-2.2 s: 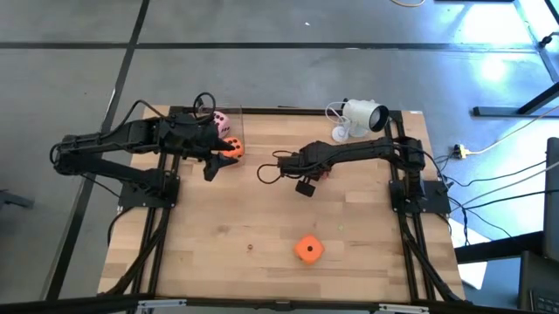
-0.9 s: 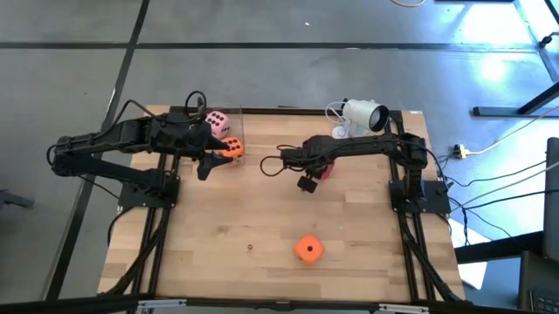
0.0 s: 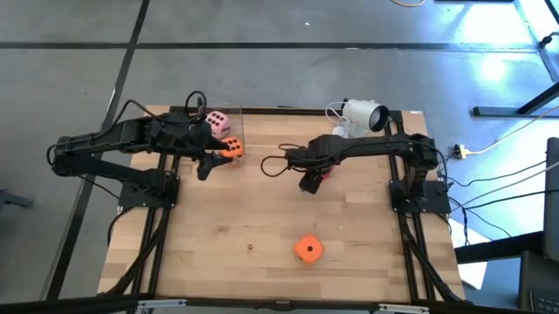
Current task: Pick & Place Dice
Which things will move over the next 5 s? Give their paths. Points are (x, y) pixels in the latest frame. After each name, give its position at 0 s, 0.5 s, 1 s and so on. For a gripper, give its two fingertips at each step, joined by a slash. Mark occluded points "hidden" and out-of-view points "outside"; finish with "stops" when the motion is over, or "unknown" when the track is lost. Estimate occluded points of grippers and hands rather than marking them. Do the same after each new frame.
large red die: (321, 167) (322, 167) (320, 167) (318, 167) (305, 169) (296, 172) (294, 173) stops
robot's left gripper: (230, 148)/(232, 159) (230, 148)/(232, 159) (230, 148)/(232, 159) (230, 148)/(232, 159) (230, 148)/(232, 160) (230, 148)/(232, 159) (230, 148)/(232, 160) (230, 148)/(232, 160) (232, 151)/(235, 162) (248, 160)/(248, 173) (275, 185)/(270, 201)
robot's right gripper: (316, 173)/(321, 164) (331, 153)/(331, 152) (342, 154)/(342, 154) (334, 159)/(334, 159) (322, 164)/(322, 164) (305, 167)/(305, 167) (309, 165)/(309, 165) (307, 167)/(307, 167) (304, 167)/(304, 167) (317, 158)/(321, 155) (329, 156)/(336, 150)

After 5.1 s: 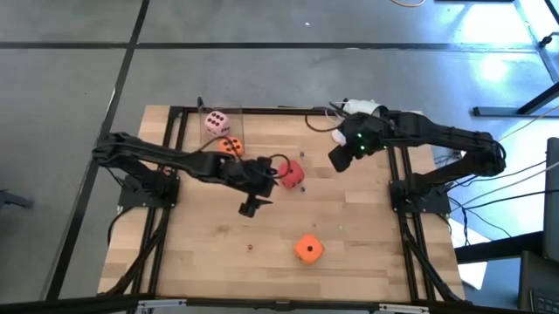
large red die: (290, 174) (290, 174) (291, 174) (294, 171) (297, 168) (295, 169) (292, 170) (291, 171) (291, 170) (270, 148) (243, 132)
robot's left gripper: (278, 186)/(272, 202) (285, 176)/(278, 191) (291, 168)/(284, 182) (293, 168)/(286, 179) (289, 177)/(287, 180) (286, 182)/(286, 183) (287, 181)/(287, 181) (284, 176)/(284, 176) (284, 173)/(284, 173) (265, 153)/(265, 153) (239, 137)/(239, 137)
robot's right gripper: (330, 157)/(337, 151) (331, 164)/(337, 159) (331, 168)/(337, 163) stops

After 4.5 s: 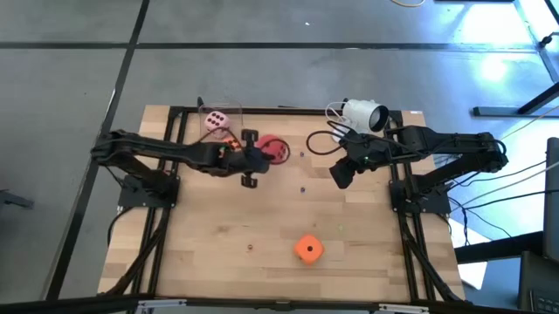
large red die: (272, 149) (245, 133) (225, 125) (227, 126) (230, 127) stops
robot's left gripper: (266, 154)/(266, 154) (241, 138)/(241, 138) (221, 131)/(221, 131) (224, 121)/(224, 121) (232, 118)/(232, 118) (236, 121)/(236, 121) (267, 151)/(267, 155) (238, 182)/(239, 191) (221, 175)/(224, 184) (213, 169)/(216, 178) (213, 167)/(217, 177)
robot's right gripper: (330, 170)/(337, 164) (330, 170)/(337, 164) (330, 170)/(336, 164) (330, 170)/(336, 164) (329, 174)/(334, 168) (329, 173)/(334, 167) (330, 165)/(337, 159) (321, 171)/(327, 164) (307, 186)/(313, 179) (301, 201)/(308, 190) (303, 199)/(304, 187)

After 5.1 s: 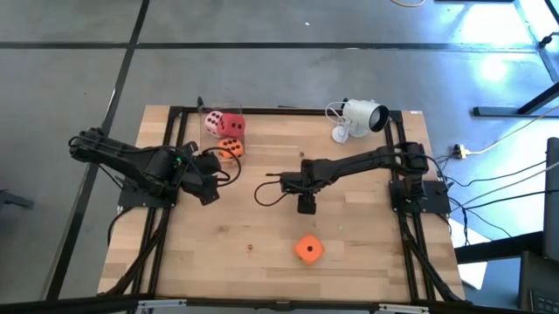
robot's left gripper: (213, 167)/(217, 176) (214, 165)/(217, 175) (214, 165)/(217, 175) (214, 165)/(218, 174) (215, 162)/(218, 172) (231, 155)/(234, 165) (262, 152)/(265, 163) (278, 162)/(281, 179) (278, 153)/(282, 173) (282, 157)/(284, 177) (285, 158)/(289, 177)
robot's right gripper: (304, 196)/(305, 184) (302, 195)/(303, 184) (303, 197)/(304, 188) (304, 194)/(304, 192) (302, 194)/(302, 192) (290, 178)/(291, 176) (290, 166)/(290, 164) (290, 164)/(290, 163) (287, 166)/(286, 165) stops

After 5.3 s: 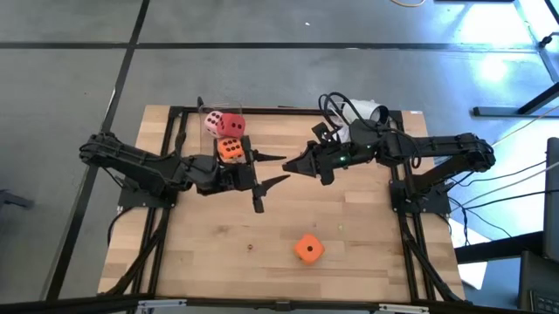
tiny blue die: (284, 167) (283, 167) (283, 168) (282, 169) (283, 170) (284, 171) (284, 172) (284, 173) (280, 171) (252, 148) hidden
robot's left gripper: (286, 159)/(288, 175) (287, 163)/(288, 173) (286, 165)/(288, 174) (286, 165)/(288, 174) (287, 170)/(287, 171) (286, 172)/(286, 173) (286, 172)/(286, 173) (284, 176)/(284, 177) (282, 172)/(282, 173) (255, 143)/(256, 145) (215, 123)/(216, 124)
robot's right gripper: (283, 168)/(283, 167) (281, 169)/(281, 168) (281, 169)/(281, 168) (281, 170)/(281, 169) (282, 171)/(282, 170) (282, 171)/(282, 170) (282, 172)/(282, 168) (282, 173)/(282, 169) (282, 173)/(282, 169) (281, 169)/(283, 165) (288, 182)/(290, 176)

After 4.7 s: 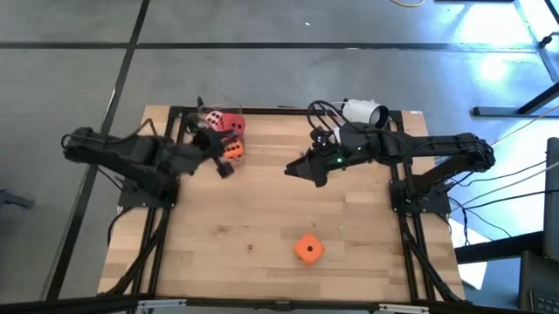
robot's left gripper: (236, 131)/(237, 132) (215, 127)/(215, 127) (212, 141)/(212, 142) (214, 146)/(214, 146) (213, 147)/(215, 149) (210, 146)/(215, 156) (223, 131)/(229, 140) (238, 128)/(242, 136) (237, 130)/(241, 139) stops
robot's right gripper: (284, 172)/(286, 167) (289, 187)/(291, 180) (292, 200)/(294, 192) (292, 200)/(294, 191) (292, 199)/(294, 191) (292, 200)/(294, 191) (303, 170)/(309, 160) (296, 163)/(300, 153) (302, 157)/(305, 148) (304, 160)/(305, 150) (303, 155)/(304, 145)

